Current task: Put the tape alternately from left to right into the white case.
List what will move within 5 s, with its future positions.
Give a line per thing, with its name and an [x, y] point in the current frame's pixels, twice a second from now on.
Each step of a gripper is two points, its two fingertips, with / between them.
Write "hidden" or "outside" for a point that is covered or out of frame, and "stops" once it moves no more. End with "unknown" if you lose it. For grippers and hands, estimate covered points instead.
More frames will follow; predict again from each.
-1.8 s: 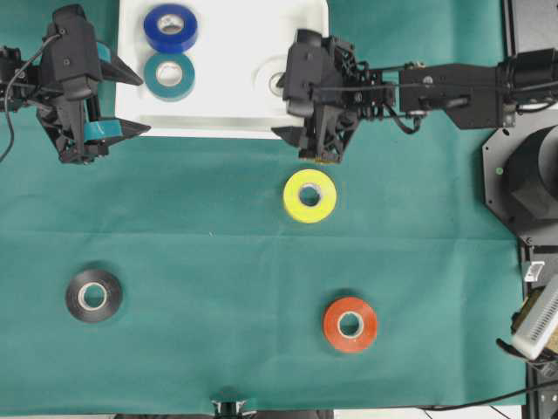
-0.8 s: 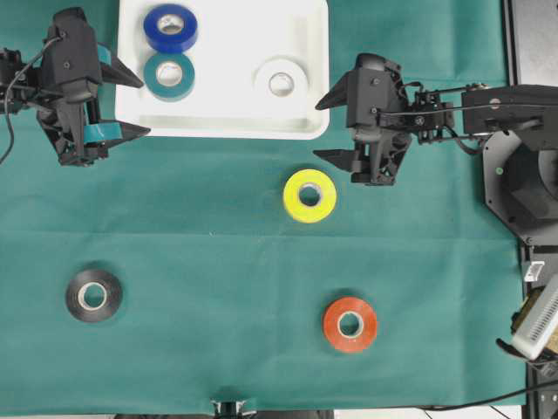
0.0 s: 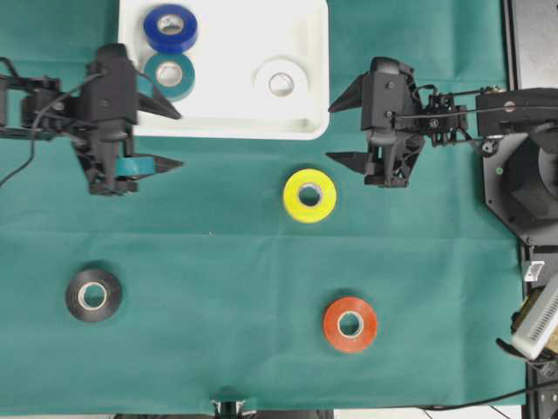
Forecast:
yellow tape roll: [310, 196] [310, 196] [310, 196] [310, 196] [310, 196] [309, 196] [308, 197] [303, 201] [295, 191] [288, 143] [289, 79]
robot's left gripper: [180, 114]/[182, 167] [235, 139]/[234, 191] [267, 148]/[273, 197] [282, 158]/[299, 201] [291, 165]/[310, 206] [297, 168]/[316, 207] [303, 178]/[309, 191] [303, 180]/[309, 193] [289, 173]/[295, 187] [286, 122]/[291, 137] [286, 44]/[293, 58]

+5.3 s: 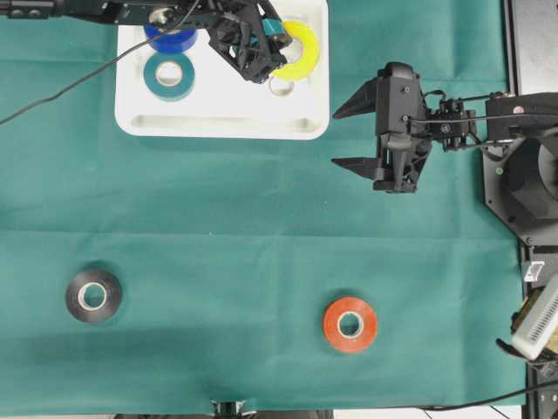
yellow tape roll: [290, 51] [283, 46] [275, 42] [270, 39] stops
robot's left gripper: [285, 24]/[292, 38] [274, 25]/[281, 39] [270, 16]/[290, 65] [267, 18]/[287, 69] [276, 67]/[289, 122] [265, 118]/[270, 176] [234, 126]/[237, 185] [188, 122]/[189, 183] [144, 121]/[144, 182] [136, 120]/[136, 181] [132, 119]/[133, 181]
robot's right gripper: [336, 160]/[340, 122] [336, 160]/[340, 122] [336, 160]/[340, 122] [336, 160]/[340, 122] [336, 160]/[340, 122] [336, 160]/[341, 123] [338, 161]/[342, 123] [338, 161]/[343, 123] [337, 163]/[341, 125] [338, 189]/[338, 151] [354, 266]/[341, 227]

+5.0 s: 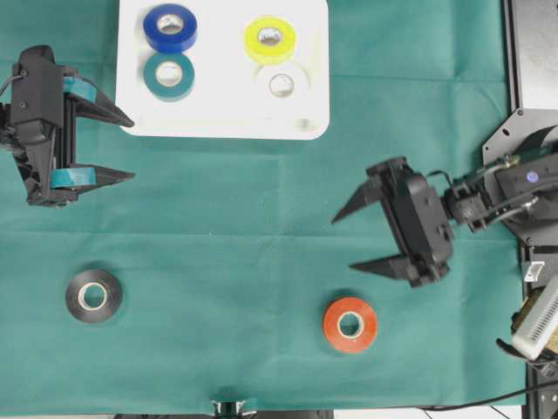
red tape roll: [350, 325] [350, 325] [350, 325] [350, 325] [347, 325] [342, 326] [339, 328] [325, 307] [290, 228] [254, 150] [231, 101]
robot's left gripper: [132, 120]/[133, 181] [132, 119]/[132, 181] [130, 120]/[131, 181] [130, 120]/[131, 181] [127, 121]/[128, 182] [128, 121]/[128, 182] [127, 121]/[128, 182] [127, 123]/[128, 183] [128, 128]/[127, 189] [128, 132]/[126, 193] [128, 134]/[126, 195]
robot's right gripper: [353, 263]/[340, 224] [365, 291]/[348, 253] [350, 325]/[334, 288] [343, 329]/[328, 293] [338, 319]/[332, 306] [336, 315]/[334, 309] [335, 319]/[333, 313] [320, 302]/[318, 296] [284, 226]/[283, 219] [252, 139]/[253, 132] [227, 82]/[228, 76]

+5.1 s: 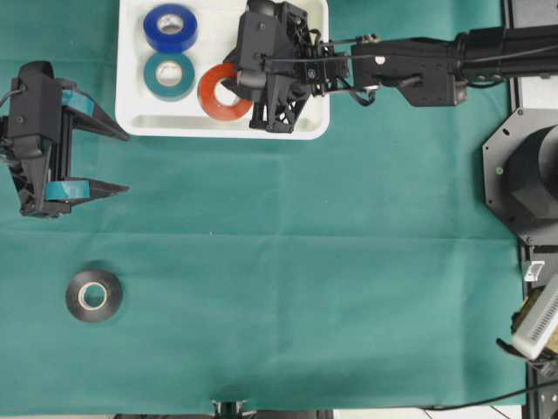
robot's left gripper: [128, 133]/[126, 195] [128, 134]/[126, 195] [128, 134]/[126, 195] [128, 134]/[126, 195] [128, 133]/[126, 195] [128, 140]/[124, 201] [115, 196]/[99, 257] [102, 236]/[77, 297] [121, 247]/[100, 303] [119, 254]/[98, 306] [105, 252]/[87, 298]
robot's right gripper: [226, 79]/[227, 72] [225, 79]/[227, 72] [222, 95]/[230, 56] [231, 118]/[237, 80] [254, 192]/[252, 152] [268, 219]/[262, 180] stops

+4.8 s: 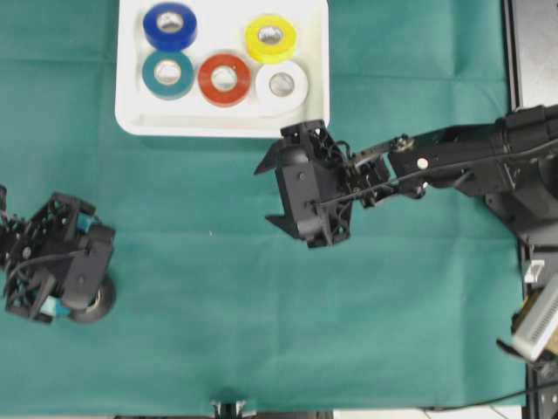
black tape roll: [88, 297] [89, 296] [92, 297] [100, 298] [138, 212] [175, 135] [205, 69] [214, 37] [219, 19] [220, 27] [221, 33]
robot's left gripper: [106, 251]/[86, 300] [101, 270]/[96, 283] [107, 274]/[102, 287] [113, 275]/[107, 290] [146, 190]/[144, 204] [180, 103]/[181, 118] [207, 38]/[209, 52] outside/[219, 10] outside/[225, 30] [209, 4]/[219, 55] [214, 83]/[213, 136]

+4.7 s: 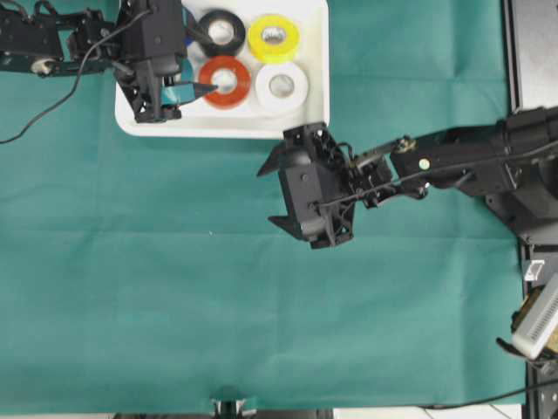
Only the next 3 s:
robot's left gripper: [212, 36]/[217, 89] [209, 109]/[204, 162] [196, 148]/[185, 199] [189, 150]/[179, 201] [182, 147]/[172, 199] [157, 142]/[147, 196] [121, 136]/[111, 191]
robot's right gripper: [271, 220]/[265, 181] [271, 220]/[265, 181] [271, 220]/[265, 181] [271, 220]/[265, 181] [272, 217]/[267, 178] [278, 206]/[274, 165] [292, 204]/[287, 162]

